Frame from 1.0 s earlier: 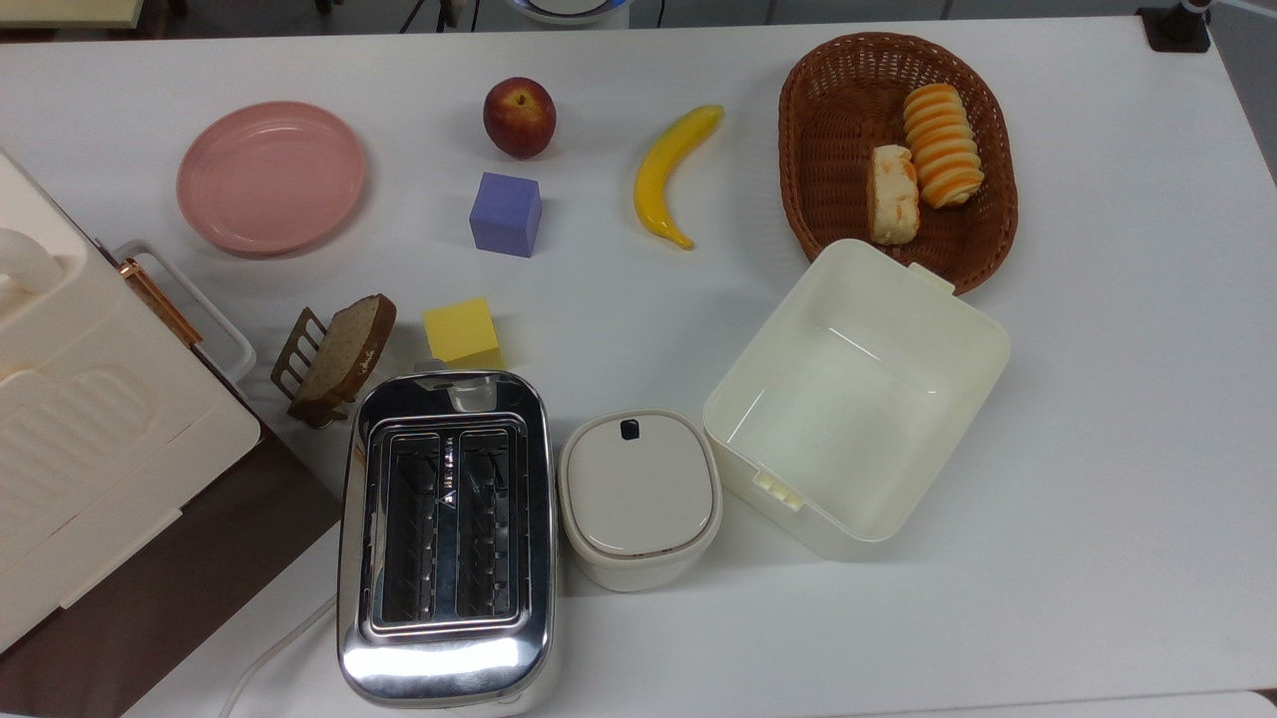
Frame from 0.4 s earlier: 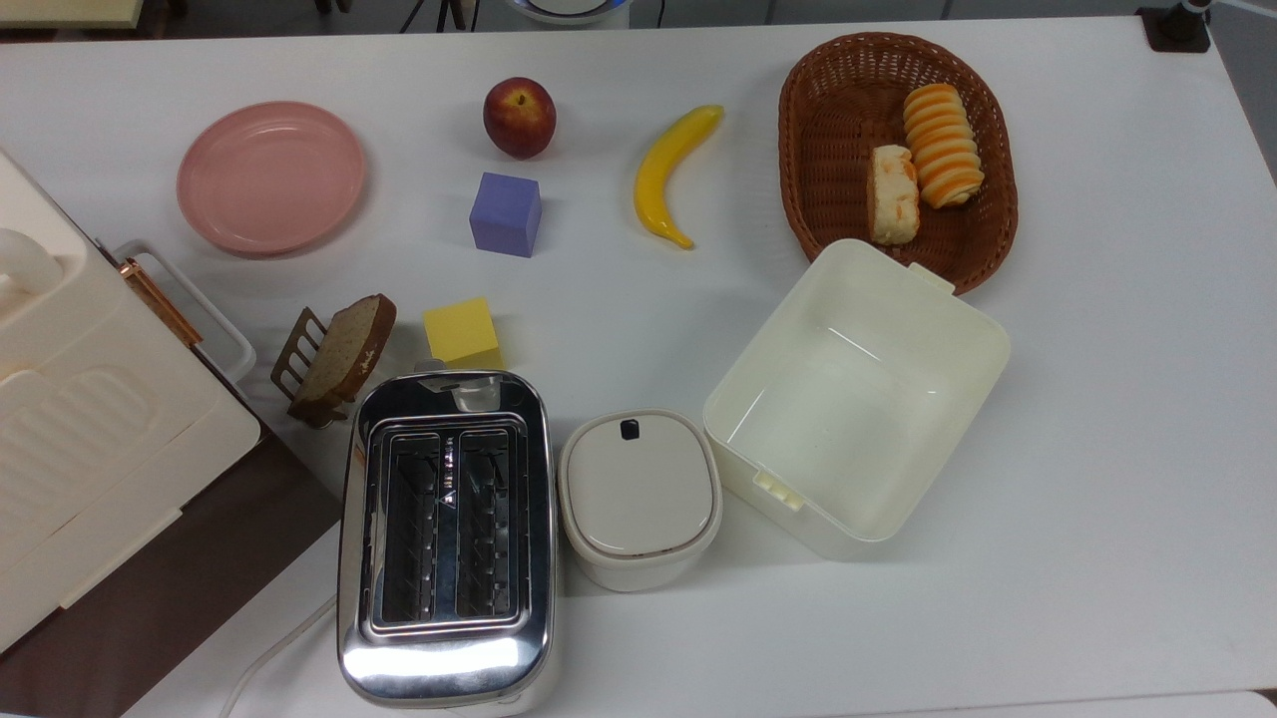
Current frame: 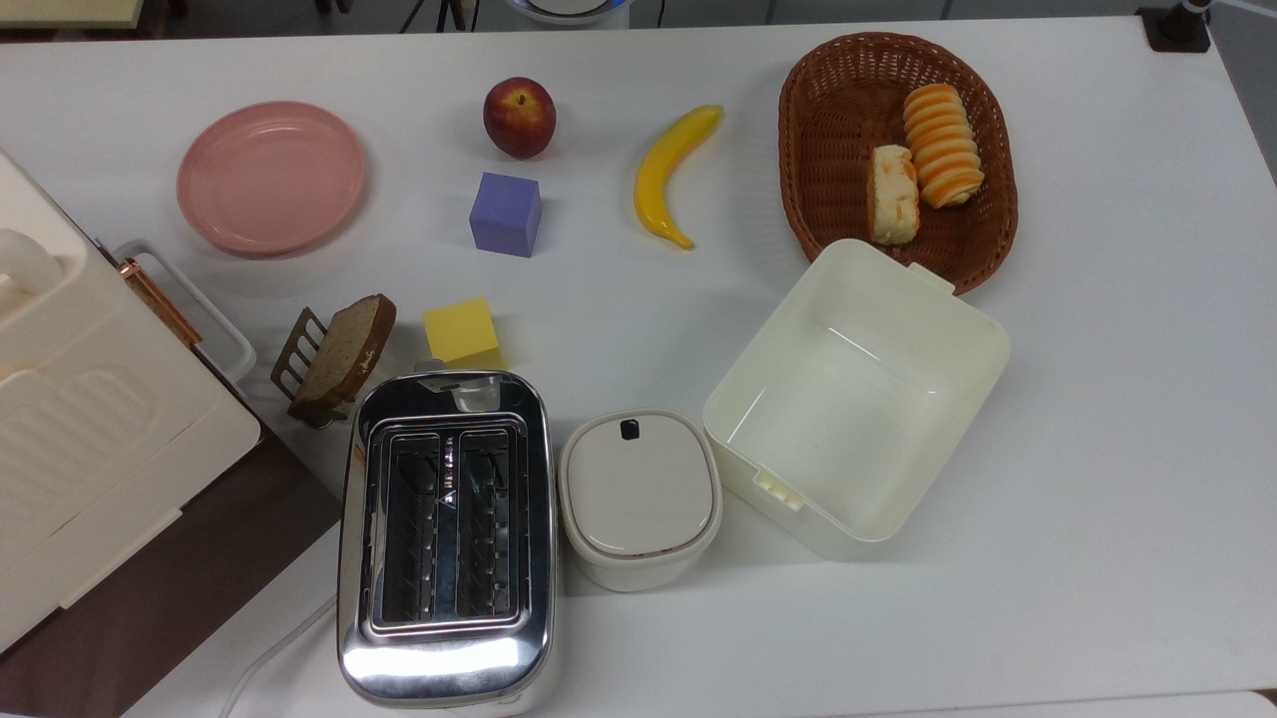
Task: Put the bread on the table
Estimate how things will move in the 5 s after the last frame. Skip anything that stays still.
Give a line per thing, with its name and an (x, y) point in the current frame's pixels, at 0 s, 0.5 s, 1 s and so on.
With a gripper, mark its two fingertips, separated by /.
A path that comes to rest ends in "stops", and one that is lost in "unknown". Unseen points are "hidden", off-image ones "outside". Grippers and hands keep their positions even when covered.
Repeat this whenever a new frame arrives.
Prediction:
gripper: (353, 5)/(459, 22) (437, 80)/(539, 100) (631, 85)/(731, 95) (750, 88)/(839, 91) (802, 128)/(883, 128) (828, 154)/(912, 161) (823, 171)/(903, 185) (830, 179)/(911, 194) (846, 177)/(924, 193) (852, 191)/(910, 202) (862, 210)/(881, 214)

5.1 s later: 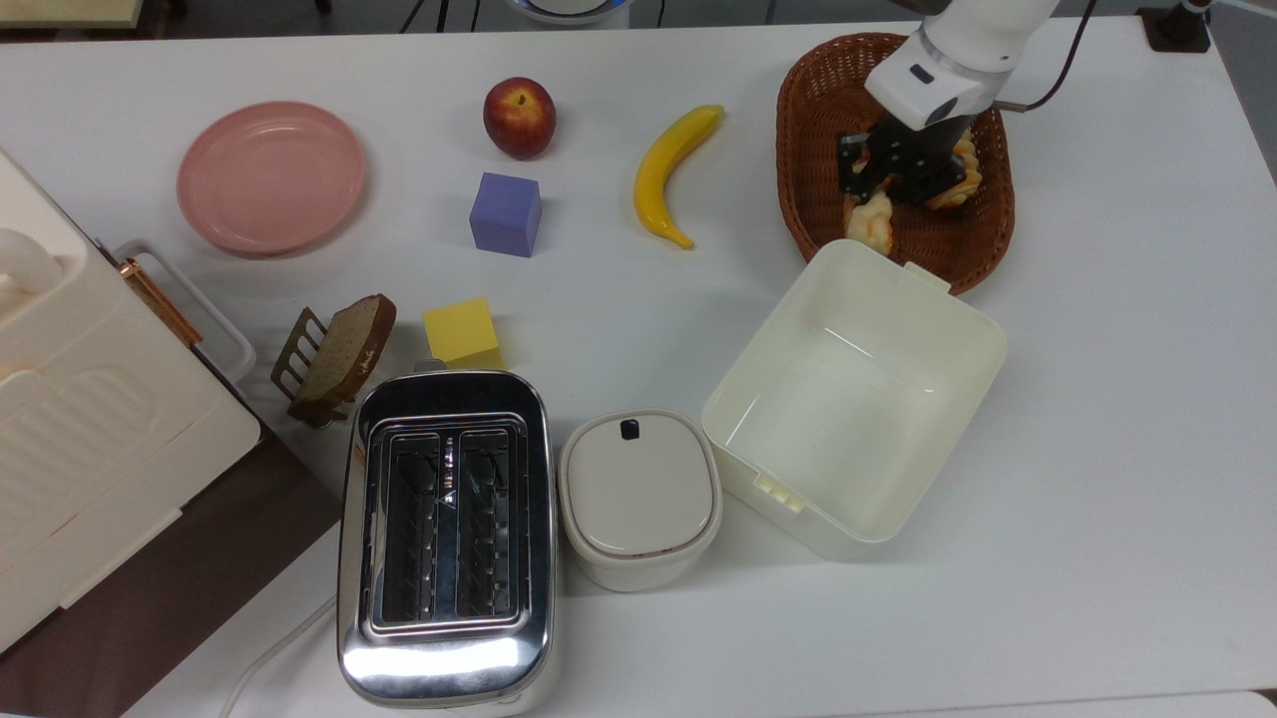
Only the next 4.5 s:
small pale bread with golden top: (872, 215) (846, 207) (846, 164) (733, 151) (590, 193) (581, 217) (578, 244) (573, 261) stops
gripper: (857, 217)/(874, 220) (833, 218)/(844, 221) (845, 162)/(858, 165) (715, 144)/(729, 148) (587, 184)/(601, 188) (575, 210)/(588, 214) (541, 193)/(621, 220) (486, 153)/(579, 190) (364, 16)/(470, 36) (358, 14)/(465, 33)

